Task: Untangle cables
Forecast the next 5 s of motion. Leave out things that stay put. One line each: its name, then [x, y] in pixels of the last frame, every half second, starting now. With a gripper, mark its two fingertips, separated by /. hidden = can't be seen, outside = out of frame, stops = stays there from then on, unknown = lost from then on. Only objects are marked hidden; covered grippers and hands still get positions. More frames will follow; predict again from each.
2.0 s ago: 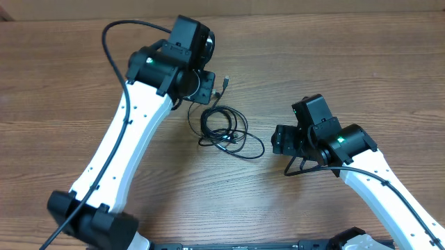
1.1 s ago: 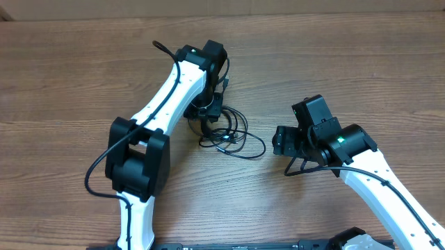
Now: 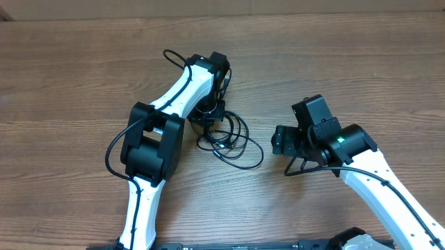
black cable with silver plugs: [230, 139] [232, 127] [237, 124] [240, 125] [240, 124] [240, 124] [240, 124] [240, 124] [239, 122] [238, 119] [237, 125]
thin black USB cable: [223, 128] [228, 114] [234, 110] [238, 110] [238, 110] [238, 110] [238, 112] [238, 113] [237, 110] [237, 107] [240, 114]
thin black USB cable: [222, 126] [227, 114] [234, 110] [238, 110] [238, 110] [238, 110] [238, 112] [238, 113] [237, 110] [237, 107] [240, 114]
robot's left gripper: [207, 127]/[207, 127] [214, 95]/[214, 95] [214, 102]/[215, 102] [230, 104]/[230, 104] [226, 105]/[227, 105] [230, 98]/[230, 99] [211, 81]/[218, 84] [219, 95]/[227, 98] [214, 97]/[221, 100] [220, 96]/[228, 100] [226, 97]/[226, 97]
robot's right gripper: [275, 141]/[304, 145] [256, 118]/[287, 120] [234, 112]/[256, 105] [245, 113]/[246, 113] [249, 110]/[249, 110] [243, 117]/[243, 117] [253, 134]/[253, 134] [241, 116]/[241, 116] [239, 104]/[239, 104] [237, 107]/[237, 107] [237, 109]/[237, 109]

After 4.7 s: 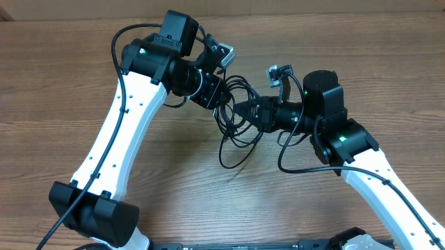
black cable with silver plugs: [238, 119] [237, 129] [247, 130] [236, 125] [237, 138] [236, 139] [224, 158] [221, 162] stops
thin black USB cable: [236, 108] [242, 118] [247, 117] [238, 113] [241, 120] [239, 124] [225, 141] [221, 145] stops
thin black USB cable: [236, 108] [242, 118] [247, 117] [238, 113] [241, 119] [239, 123] [222, 139] [218, 142] stops
robot's left gripper: [222, 96]/[229, 99] [226, 98]/[226, 98] [250, 96]/[250, 96] [239, 93]/[240, 93] [230, 94]/[230, 94] [198, 83]/[212, 87] [196, 90]/[210, 93] [190, 103]/[204, 106] [182, 112]/[197, 116] [202, 146]/[222, 152] [229, 154]/[244, 154]
robot's right gripper: [237, 107]/[237, 107] [245, 121]/[245, 121] [265, 131]/[265, 131] [237, 126]/[237, 126] [250, 139]/[250, 139] [247, 137]/[247, 137] [249, 128]/[257, 127] [291, 145]/[313, 151] [298, 136]/[327, 153] stops

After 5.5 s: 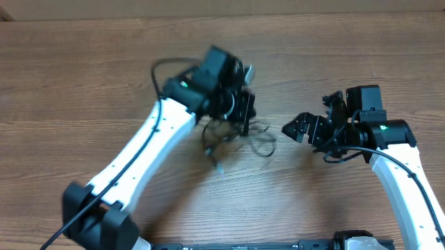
black cable with silver plugs: [229, 135] [240, 116] [243, 106] [230, 111] [225, 110] [224, 105] [224, 100] [199, 107] [169, 118] [220, 139] [218, 141]
thin black USB cable: [238, 132] [252, 119] [254, 111] [241, 118] [234, 118] [233, 113] [231, 109] [198, 102] [156, 94] [240, 111] [241, 116]
thin black USB cable: [238, 132] [252, 119] [254, 111] [241, 118] [234, 118] [233, 113] [231, 109] [198, 102] [156, 94] [240, 111] [241, 116]
robot's left gripper: [253, 114]/[254, 114] [257, 94]/[257, 94] [259, 90]/[260, 90] [242, 94]/[242, 94] [239, 90]/[239, 90] [249, 86]/[250, 86] [211, 65]/[211, 65] [139, 58]/[139, 58] [168, 64]/[169, 64] [229, 90]/[229, 90] [242, 98]/[243, 98]
robot's right gripper: [285, 131]/[311, 142] [271, 118]/[285, 121] [256, 139]/[265, 140] [268, 131]/[281, 134] [263, 113]/[277, 118] [243, 135]/[258, 139] [260, 151]/[268, 154] [312, 150]/[322, 155] [286, 128]/[302, 134] [256, 118]/[265, 119] [239, 120]/[247, 118]

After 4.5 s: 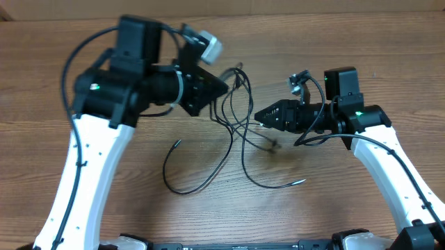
black cable with silver plugs: [220, 139] [218, 141] [213, 136] [208, 127] [200, 117] [187, 107] [174, 97] [190, 85] [192, 68] [184, 66] [131, 69]
thin black USB cable: [240, 111] [241, 116] [254, 122] [271, 127] [265, 130] [223, 129] [181, 128] [181, 126] [185, 123] stops
thin black USB cable: [240, 111] [241, 116] [252, 124] [267, 132] [264, 135] [235, 130] [206, 126] stops
robot's left gripper: [229, 90]/[229, 90] [242, 98]/[243, 98] [245, 100]/[245, 100] [201, 79]/[201, 79] [131, 57]/[131, 57] [44, 52]/[44, 52] [161, 39]/[162, 39] [177, 21]/[177, 21] outside outside outside
robot's right gripper: [256, 118]/[265, 119] [239, 120]/[247, 118] [255, 121]/[268, 127] [305, 131]/[328, 145] [325, 137]/[348, 153] [339, 135]/[363, 154] [270, 127]/[291, 131] [259, 131]/[281, 132] [261, 129]/[285, 131] stops

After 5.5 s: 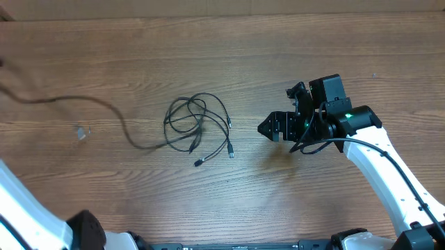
black cable with silver plugs: [97, 118] [96, 138] [93, 138] [93, 138] [93, 138] [93, 138] [93, 138] [93, 138] [93, 138] [99, 135] [52, 108]
robot's left gripper: outside outside [3, 115]/[34, 81] [21, 153]/[49, 117] [38, 164]/[59, 138] [36, 161]/[52, 144] [42, 150]/[42, 150] [29, 152]/[42, 139] [30, 156]/[40, 144] [37, 129]/[37, 128] outside
robot's right gripper: [261, 129]/[285, 131] [261, 131]/[286, 133] [261, 131]/[286, 133] [261, 132]/[286, 134] [262, 132]/[286, 134] [264, 135]/[289, 138] stops

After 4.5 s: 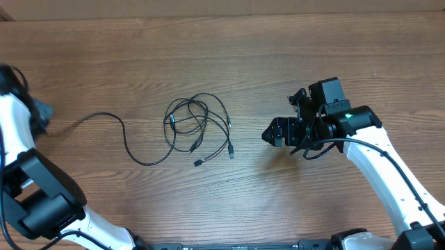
black cable with silver plugs: [99, 135] [52, 108] [6, 82] [37, 92] [65, 103] [80, 105] stops
thin black USB cable: [191, 124] [189, 125] [188, 125] [188, 125] [188, 125] [188, 125] [188, 125] [188, 125] [188, 125] [189, 126] [181, 94]
thin black USB cable: [207, 126] [207, 126] [207, 126] [207, 126] [207, 126] [207, 126] [207, 126] [207, 126] [207, 126] [207, 126] [199, 105]
robot's left gripper: [37, 129]/[37, 128] outside outside outside outside/[4, 54] outside/[19, 54] [69, 53]/[107, 39] [139, 77]/[171, 78] [156, 100]/[181, 101] [172, 114]/[177, 114] [171, 61]/[172, 61]

